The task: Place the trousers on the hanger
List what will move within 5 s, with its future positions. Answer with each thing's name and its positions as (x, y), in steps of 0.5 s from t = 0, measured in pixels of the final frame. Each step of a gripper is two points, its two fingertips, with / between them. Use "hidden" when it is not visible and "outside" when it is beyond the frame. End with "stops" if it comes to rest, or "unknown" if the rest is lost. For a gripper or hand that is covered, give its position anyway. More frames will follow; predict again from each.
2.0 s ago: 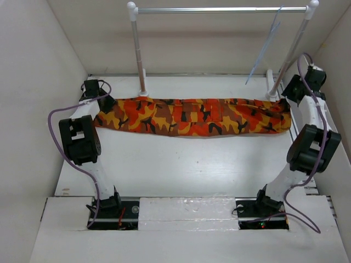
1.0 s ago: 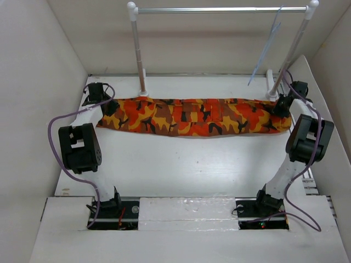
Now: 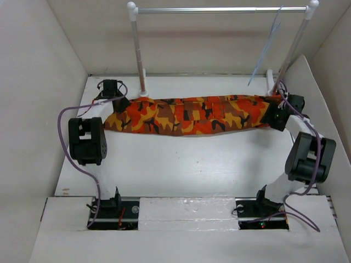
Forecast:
orange camouflage trousers: (194, 115) (194, 115) (187, 129) (189, 141) (189, 144) (191, 144) (196, 142) (214, 139) (220, 141) (196, 141) (179, 151)
robot's left gripper: (125, 109)/(129, 105) (114, 113)/(117, 109) (99, 128)/(101, 124) (94, 135)/(97, 131) (176, 129)/(177, 129) (172, 137)/(173, 137) (173, 144)/(174, 144) (199, 157)/(201, 157) (216, 166)/(218, 166) (128, 106)/(130, 105) (129, 108)/(132, 107)
robot's right gripper: (261, 121)/(270, 126) (263, 123)/(263, 123) (268, 144)/(268, 144) (268, 151)/(278, 158) (284, 151)/(294, 161) (283, 152)/(292, 165) (290, 139)/(290, 139) (301, 94)/(301, 94) (260, 91)/(260, 91) (188, 96)/(188, 96) (154, 152)/(163, 146)

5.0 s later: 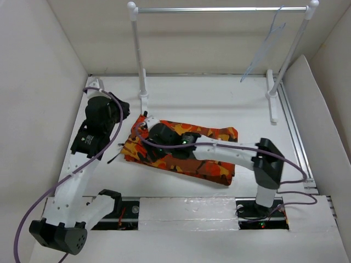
orange camouflage trousers: (179, 151) (179, 151) (178, 154) (178, 155) (179, 155) (177, 153) (172, 151) (169, 151) stops
robot's left gripper: (127, 105)/(129, 104) (149, 135)/(151, 134) (124, 138)/(126, 136) (187, 147)/(189, 147) (168, 160)/(169, 159) (156, 145)/(158, 145) (127, 143)/(128, 142) (151, 116)/(153, 115) (172, 149)/(174, 148) (177, 130)/(178, 130) (174, 130)/(179, 130)
robot's right gripper: (149, 153)/(159, 146) (217, 152)/(217, 152) (218, 176)/(218, 176) (213, 179)/(213, 179) (210, 171)/(215, 170) (225, 143)/(225, 143) (209, 128)/(212, 128) (215, 135)/(215, 135) (221, 169)/(222, 169) (249, 69)/(250, 69) (255, 63)/(265, 63)

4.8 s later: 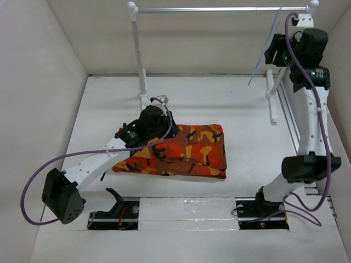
light blue wire hanger: (265, 46) (262, 42) (250, 56) (235, 88) (227, 108) (223, 122) (224, 128) (221, 136) (219, 145) (228, 150) (223, 155)
robot's left gripper: (174, 130)/(179, 130) (171, 139)/(176, 140) (181, 115)/(191, 115) (205, 94)/(216, 95) (219, 96)/(229, 97) (223, 106)/(224, 106) (224, 116)/(227, 116) (223, 121)/(225, 121) (218, 132)/(219, 132) (230, 138)/(231, 139) (222, 146)/(223, 146)
robot's right gripper: (265, 52)/(279, 52) (254, 69)/(254, 69) (259, 67)/(259, 67) (242, 112)/(242, 112) (230, 132)/(230, 132) (233, 137)/(233, 137) (233, 147)/(233, 147) (229, 149)/(229, 149) (228, 145)/(237, 141) (231, 145)/(231, 145) (223, 149)/(224, 149)

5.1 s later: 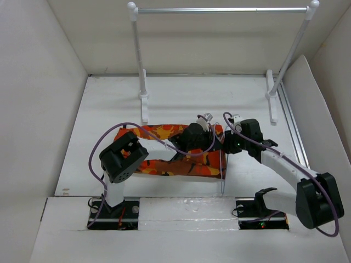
orange camouflage trousers: (169, 151) (169, 151) (177, 150) (190, 149) (196, 148) (196, 146) (196, 132) (193, 118) (196, 125) (197, 116) (212, 95)
light blue wire hanger: (222, 157) (219, 156) (214, 149) (194, 149) (185, 148) (189, 139) (197, 115) (202, 100) (200, 105) (206, 87) (228, 59)
robot's left gripper: (222, 146)/(223, 146) (220, 145)/(222, 145) (212, 143)/(213, 143) (187, 143)/(188, 143) (179, 139)/(181, 139) (187, 132)/(189, 132) (200, 100)/(201, 100) (205, 86)/(207, 86) (205, 88)/(207, 88) (198, 81)/(208, 80) (172, 74)/(194, 75)
robot's right gripper: (221, 148)/(224, 147) (216, 150)/(223, 149) (226, 146)/(226, 146) (243, 146)/(243, 146) (248, 147)/(248, 147) (248, 147)/(248, 147) (230, 120)/(241, 114) (196, 111)/(204, 104) (191, 110)/(198, 106) (196, 102)/(196, 102) (233, 63)/(233, 63)

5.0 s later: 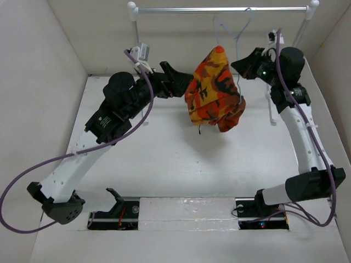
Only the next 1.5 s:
orange camouflage trousers: (214, 92) (257, 85) (259, 82) (259, 80)
light blue wire hanger: (231, 56) (272, 46) (279, 46) (280, 46)
robot's left gripper: (172, 75)/(193, 76) (162, 116)/(183, 116) (159, 119)/(180, 118) (160, 108)/(182, 106)
robot's right gripper: (233, 63)/(233, 63) (271, 48)/(271, 48) (272, 52)/(275, 53) (299, 40)/(315, 45)

